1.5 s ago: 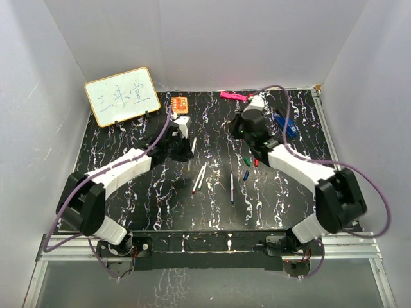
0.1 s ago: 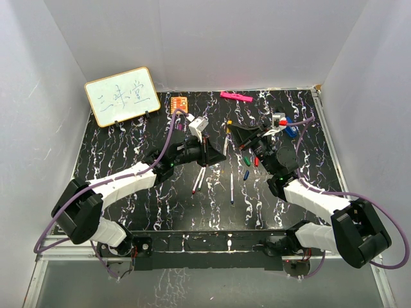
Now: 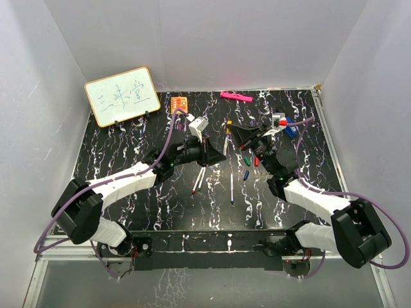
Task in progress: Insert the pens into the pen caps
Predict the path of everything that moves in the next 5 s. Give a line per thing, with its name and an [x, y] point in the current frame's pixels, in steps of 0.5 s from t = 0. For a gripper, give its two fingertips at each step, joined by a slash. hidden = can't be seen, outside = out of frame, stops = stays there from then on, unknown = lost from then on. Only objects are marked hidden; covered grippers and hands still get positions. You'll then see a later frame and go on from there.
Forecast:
white pen with yellow end: [224, 153] [224, 153] [224, 153] [223, 153] [223, 152] [223, 152] [221, 152] [219, 152] [216, 154] [212, 155] [208, 157]
yellow pen cap: [229, 126] [228, 127] [227, 128] [226, 129] [225, 130] [224, 132] [221, 135] [217, 136] [215, 136] [212, 139] [209, 141]
robot's left gripper: [225, 157]/[225, 157] [225, 156]/[225, 156] [225, 156]/[225, 156] [224, 156]/[224, 156] [224, 156]/[224, 156] [224, 154]/[224, 155] [222, 153]/[222, 153] [219, 152]/[220, 152] [215, 152]/[216, 152] [212, 154]/[212, 154] [208, 155]/[208, 155]
robot's right gripper: [230, 124]/[230, 124] [229, 125]/[229, 124] [228, 125]/[228, 125] [228, 126]/[228, 126] [227, 127]/[227, 126] [225, 129]/[226, 129] [221, 135]/[221, 134] [216, 135]/[216, 135] [215, 136]/[215, 136] [211, 140]/[212, 140] [209, 142]/[209, 142]

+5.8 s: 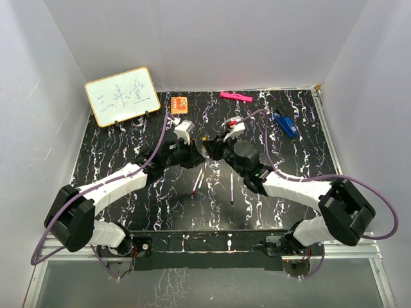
white pen with yellow end: [205, 157] [199, 150] [206, 149] [211, 151] [214, 152] [214, 152] [214, 152] [211, 151] [202, 145] [193, 142] [187, 140]
yellow pen cap: [204, 141] [200, 134] [206, 132] hidden [215, 133] hidden hidden hidden hidden [196, 127] hidden
robot's left gripper: [204, 157]/[204, 157] [200, 149]/[200, 149] [206, 148]/[206, 148] [212, 154]/[212, 154] [214, 153]/[214, 153] [214, 153]/[214, 153] [214, 152]/[214, 153] [210, 151]/[211, 152] [202, 146]/[203, 146] [194, 142]/[194, 142] [187, 140]/[187, 140]
robot's right gripper: [203, 142]/[204, 142] [211, 140]/[217, 138] [209, 136]/[223, 133] [207, 129]/[219, 126] [206, 131]/[217, 128] [211, 131]/[212, 130] [208, 131]/[210, 131] [208, 131]/[209, 130] [209, 124]/[226, 119] [220, 121]/[244, 119] [222, 125]/[246, 123]

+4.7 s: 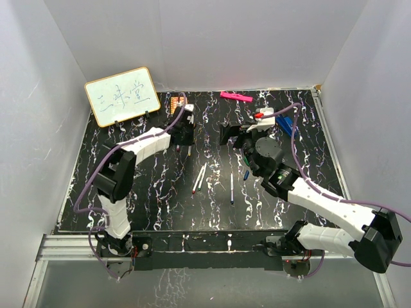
robot's left gripper: [191, 141]/[191, 142] [185, 139]/[185, 139] [185, 139]/[185, 139] [185, 139]/[186, 139] [184, 138]/[187, 138] [184, 125]/[186, 125] [193, 156]/[196, 157] [192, 167]/[196, 168] [192, 176]/[197, 177] [195, 178]/[200, 180] [195, 179]/[199, 181]
robot's right gripper: [221, 123]/[245, 121] [222, 125]/[246, 124] [221, 126]/[245, 125] [220, 127]/[243, 125] [221, 126]/[244, 125] [228, 126]/[251, 128] [245, 123]/[259, 127] [250, 123]/[266, 128] [252, 127]/[268, 133] [254, 128]/[270, 135] [254, 128]/[271, 136]

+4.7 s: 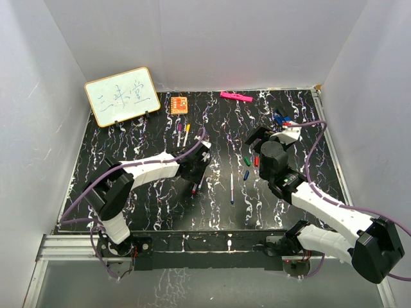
white pen with red end: [198, 180] [197, 179] [196, 179] [196, 178] [196, 178] [195, 178] [194, 178] [189, 178] [184, 178] [188, 173] [193, 168]
robot's left gripper: [195, 179]/[199, 181] [194, 179]/[199, 181] [193, 179]/[198, 181] [195, 176]/[198, 177] [196, 176]/[197, 176] [193, 177]/[196, 178] [195, 178]/[195, 178] [192, 179]/[192, 179] [185, 176]/[185, 176] [190, 172]/[190, 172] [194, 167]/[195, 167]
robot's right gripper: [254, 128]/[271, 135] [254, 129]/[271, 136] [254, 128]/[270, 136] [255, 129]/[271, 137] [261, 137]/[276, 145] [260, 138]/[275, 146] [259, 140]/[274, 147] [260, 149]/[273, 155] [258, 156]/[269, 160] [254, 161]/[262, 163] [253, 162]/[260, 163]

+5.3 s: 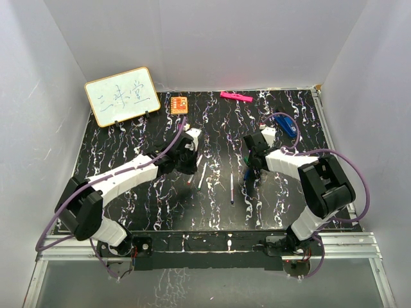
white pen with red end: [195, 169] [194, 166] [195, 169] [209, 163] [222, 161] [229, 157] [229, 158] [230, 157] [230, 155] stops
red pen cap: hidden hidden hidden [249, 131] [239, 127] [238, 124] [238, 124] [238, 125] [238, 125] [238, 126] [236, 129]
robot's left gripper: [196, 169]/[196, 169] [194, 166]/[194, 166] [196, 169]/[196, 169] [211, 162]/[211, 162] [222, 162]/[223, 162] [230, 156]/[230, 156] [230, 157]/[230, 157] [231, 155]/[231, 155] stops
robot's right gripper: [255, 161]/[258, 162] [254, 159]/[255, 159] [253, 157]/[254, 158] [247, 134]/[248, 134] [239, 128]/[239, 128] [238, 124]/[239, 124] [239, 124]/[239, 124] [239, 125]/[240, 124] [239, 126]/[239, 126] [238, 127]/[239, 127] [236, 129]/[237, 129]

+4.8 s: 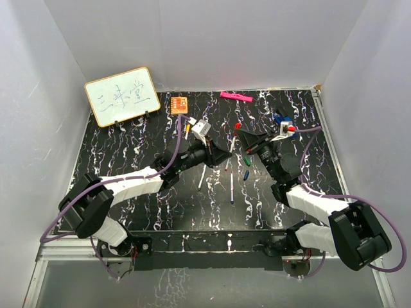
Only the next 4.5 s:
white pen with red end: [231, 153] [231, 150] [230, 149] [229, 147] [241, 105] [262, 88] [265, 88] stops
red pen cap: [237, 128] [234, 130] [233, 132] [230, 130] [251, 100] [256, 80] hidden [244, 89] stops
robot's left gripper: [231, 153]/[231, 153] [230, 150]/[231, 150] [230, 147]/[230, 147] [229, 143]/[229, 143] [218, 123]/[218, 123] [208, 111]/[208, 111] [204, 116]/[204, 116] [207, 123]/[209, 124] [203, 144]/[204, 145] [196, 171]/[201, 173]
robot's right gripper: [237, 129]/[238, 129] [235, 131]/[235, 130] [233, 133]/[234, 133] [231, 131]/[232, 131] [217, 147]/[217, 147] [222, 154]/[222, 154] [244, 89]/[262, 92] [258, 89]/[279, 97] [258, 105]/[273, 109] [255, 120]/[266, 123]

